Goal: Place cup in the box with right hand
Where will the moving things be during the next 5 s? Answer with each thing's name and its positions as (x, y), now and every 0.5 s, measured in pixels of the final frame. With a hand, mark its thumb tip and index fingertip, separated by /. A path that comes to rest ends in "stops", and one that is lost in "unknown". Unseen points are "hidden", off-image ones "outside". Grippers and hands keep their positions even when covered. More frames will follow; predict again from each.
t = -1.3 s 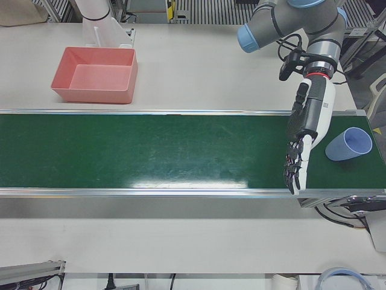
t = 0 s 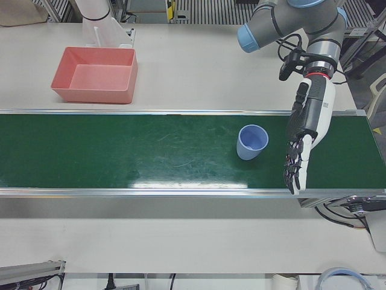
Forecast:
blue plastic cup: (252, 142) (215, 142) (177, 142) (138, 141) (99, 141) (60, 141) (23, 141) (3, 141) hidden hidden hidden

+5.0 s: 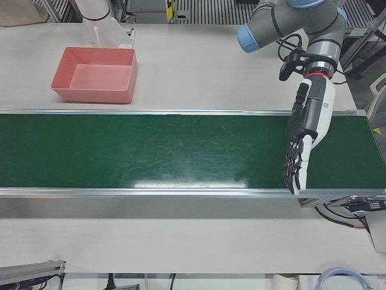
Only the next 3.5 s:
blue plastic cup: hidden hidden hidden hidden (5, 28) (38, 53) (73, 78) (86, 82)
left robot hand: outside outside outside outside (15, 16)/(21, 31) (29, 12)/(36, 32) (40, 9)/(48, 33) (15, 19)/(27, 33)

